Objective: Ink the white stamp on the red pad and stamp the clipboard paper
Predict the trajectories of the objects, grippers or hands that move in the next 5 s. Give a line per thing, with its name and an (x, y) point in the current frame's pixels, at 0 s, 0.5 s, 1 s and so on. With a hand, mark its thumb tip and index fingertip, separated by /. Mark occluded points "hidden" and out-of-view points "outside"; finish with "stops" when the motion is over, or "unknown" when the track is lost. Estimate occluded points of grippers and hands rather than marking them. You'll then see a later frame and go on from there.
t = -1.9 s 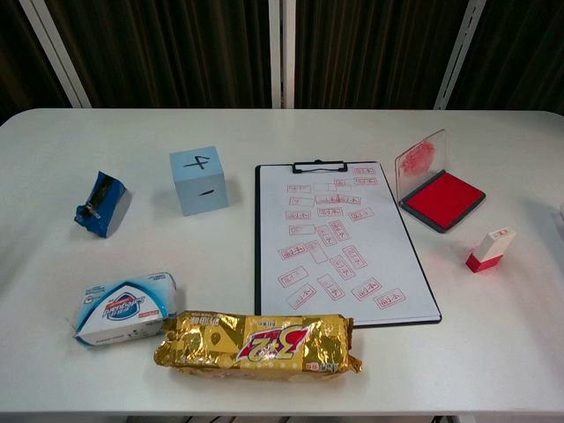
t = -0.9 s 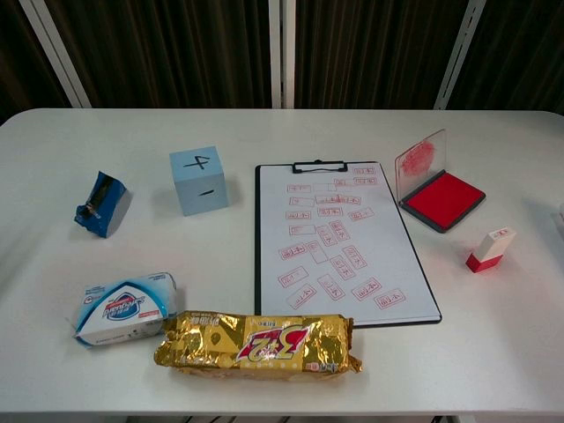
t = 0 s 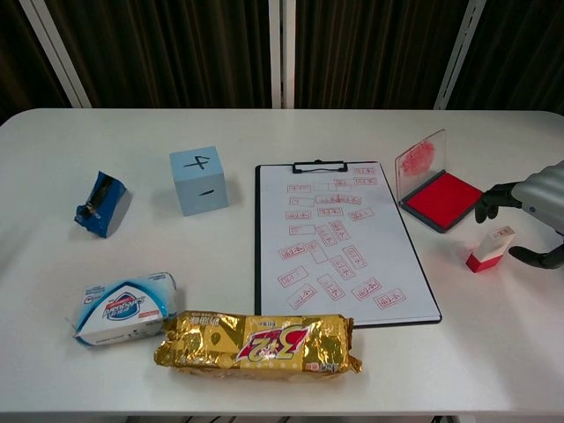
white stamp with red base: (490, 250) (490, 250) (489, 250) (487, 229) (470, 184) (455, 180) (446, 185) (445, 187) (441, 176) (434, 168) (424, 240)
grey five-fingered robot hand: (509, 250)/(479, 221) (498, 252)/(477, 230) (493, 252)/(481, 237) (491, 233)/(481, 219) (472, 187)/(463, 175) (457, 183)/(448, 172) (447, 189)/(438, 178) (445, 190)/(436, 180) (445, 180)/(436, 168) (440, 170)/(429, 157) (430, 243)/(417, 232)

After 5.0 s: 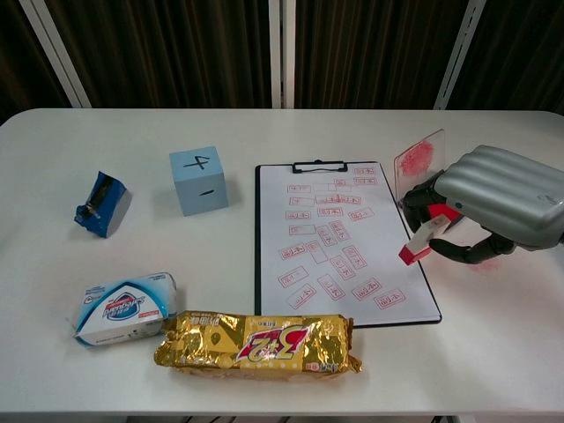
white stamp with red base: (424, 240) (408, 253) (405, 260) (405, 264) (405, 264) (412, 234) (456, 189) (508, 219) (492, 239) (486, 249) (481, 248)
grey five-fingered robot hand: (430, 243)/(417, 232) (415, 256)/(402, 246) (410, 263)/(398, 254) (409, 268)/(397, 258) (409, 269)/(397, 259) (417, 240)/(405, 229) (461, 195)/(450, 181) (512, 224)/(501, 210) (496, 244)/(485, 231) (489, 252)/(478, 240) (490, 256)/(467, 236)

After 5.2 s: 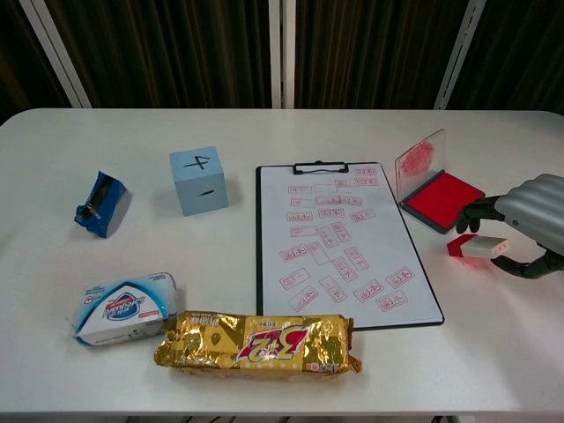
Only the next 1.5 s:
white stamp with red base: (478, 247) (473, 241) (465, 234) (460, 230)
grey five-fingered robot hand: (491, 258)/(460, 232) (484, 248)/(453, 221) (474, 237)/(445, 211) (471, 234)/(443, 210)

